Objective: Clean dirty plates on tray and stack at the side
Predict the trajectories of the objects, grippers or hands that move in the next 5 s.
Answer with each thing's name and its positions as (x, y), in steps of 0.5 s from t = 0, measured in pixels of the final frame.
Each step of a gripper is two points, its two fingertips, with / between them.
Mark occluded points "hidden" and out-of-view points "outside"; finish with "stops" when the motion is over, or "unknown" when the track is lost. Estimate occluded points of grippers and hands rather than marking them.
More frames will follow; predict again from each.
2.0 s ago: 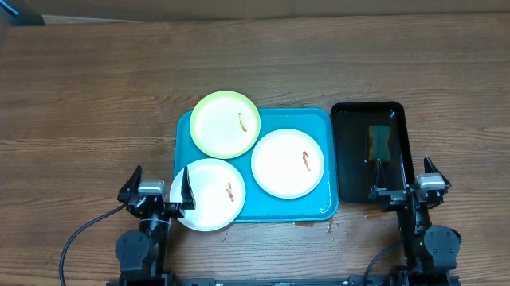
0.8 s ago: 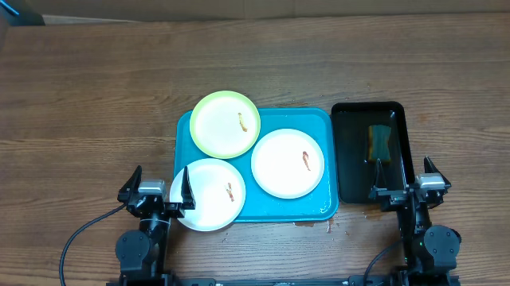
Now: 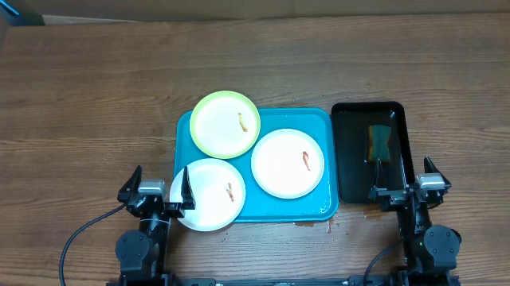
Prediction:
robot's left gripper: (141, 167)/(184, 168) (142, 164)/(185, 166) (157, 161)/(199, 171) (130, 155)/(182, 162) (187, 134)/(203, 129) (240, 165)/(251, 163) (248, 167)/(262, 166) (248, 163)/(258, 163) (246, 164)/(255, 164) (247, 163)/(255, 162) (250, 162)/(253, 162)
robot's right gripper: (378, 161)/(423, 159) (378, 161)/(423, 159) (378, 161)/(423, 159) (378, 161)/(423, 159) (378, 161)/(423, 159) (378, 161)/(423, 159) (378, 161)/(423, 159) (378, 161)/(423, 159) (378, 161)/(423, 159) (381, 163)/(422, 167) (379, 147)/(423, 156)

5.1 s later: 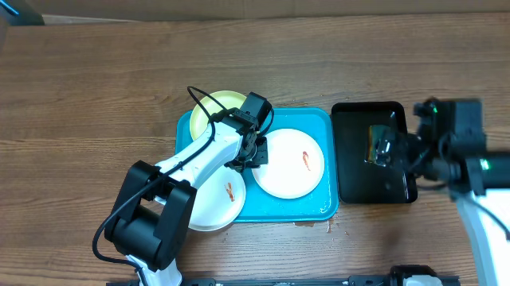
green and yellow sponge: (379, 144) (379, 144) (379, 144) (379, 145) (378, 145) (377, 145) (377, 145) (377, 147) (377, 150) (371, 154) (372, 153)
robot's right gripper: (376, 147)/(413, 155) (366, 147)/(396, 156) (368, 141)/(399, 148) (374, 157)/(378, 158) (361, 145)/(389, 151) (359, 134)/(389, 142) (359, 131)/(387, 138) (374, 145)/(374, 145) (374, 150)/(374, 150) (368, 155)/(368, 155) (370, 152)/(371, 152)

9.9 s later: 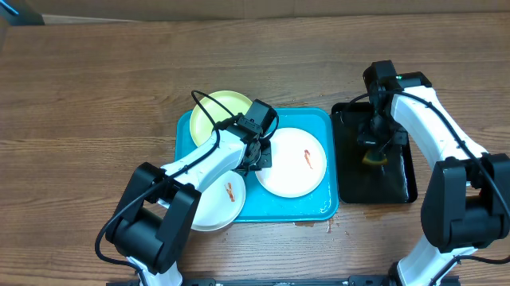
white plate: (291, 162) (291, 162) (291, 162) (291, 162) (291, 162) (291, 162) (291, 162) (291, 162) (291, 162) (292, 149) (292, 135)
green and yellow sponge: (375, 149) (371, 133) (326, 143) (315, 152) (314, 156) (310, 161) (288, 156) (365, 131) (371, 154) stops
robot's right gripper: (377, 147)/(377, 147) (371, 130)/(371, 130) (322, 139)/(322, 139) (316, 147)/(316, 147) (317, 154)/(317, 154) (307, 161)/(307, 161) (289, 154)/(289, 154) (365, 130)/(366, 130) (364, 150)/(377, 153) (393, 102)/(426, 117) (412, 102)/(447, 122)

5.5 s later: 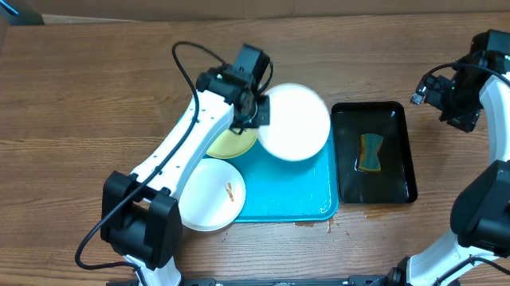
white plate: (293, 122) (342, 119) (376, 125) (380, 126) (368, 120) (298, 110) (200, 116) (122, 123) (128, 128) stops
robot's left gripper: (256, 117)/(256, 117) (306, 107)/(306, 107) (345, 121)/(345, 121) (355, 118)/(355, 118) (343, 114)/(344, 114) (246, 94)/(246, 94) (106, 114)/(106, 114) (97, 147)/(97, 147) (106, 154)/(122, 132) (159, 137)/(179, 125) (179, 136)/(201, 129)

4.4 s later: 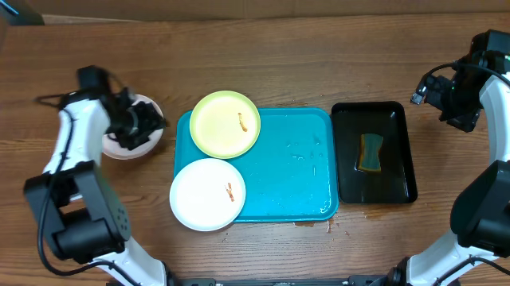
yellow-green plate: (225, 124) (225, 124) (225, 124) (227, 124) (240, 125) (263, 128) (277, 130) (279, 137) (280, 149) stops
robot's left gripper: (151, 137)/(169, 124) (178, 136)/(200, 129) (180, 137)/(199, 131) (190, 139)/(203, 135) (207, 137)/(212, 136) (239, 142)/(246, 143) (237, 139)/(248, 139) (240, 140)/(244, 140) (241, 148)/(251, 149) (246, 142)/(247, 142) (246, 142)/(247, 142)
robot's right gripper: (412, 102)/(447, 122) (412, 102)/(447, 122) (412, 102)/(447, 122) (412, 102)/(447, 122) (412, 102)/(447, 122) (412, 102)/(447, 122) (412, 102)/(447, 122) (412, 102)/(447, 122) (412, 102)/(447, 122) (413, 98)/(448, 118) (397, 113)/(413, 126)

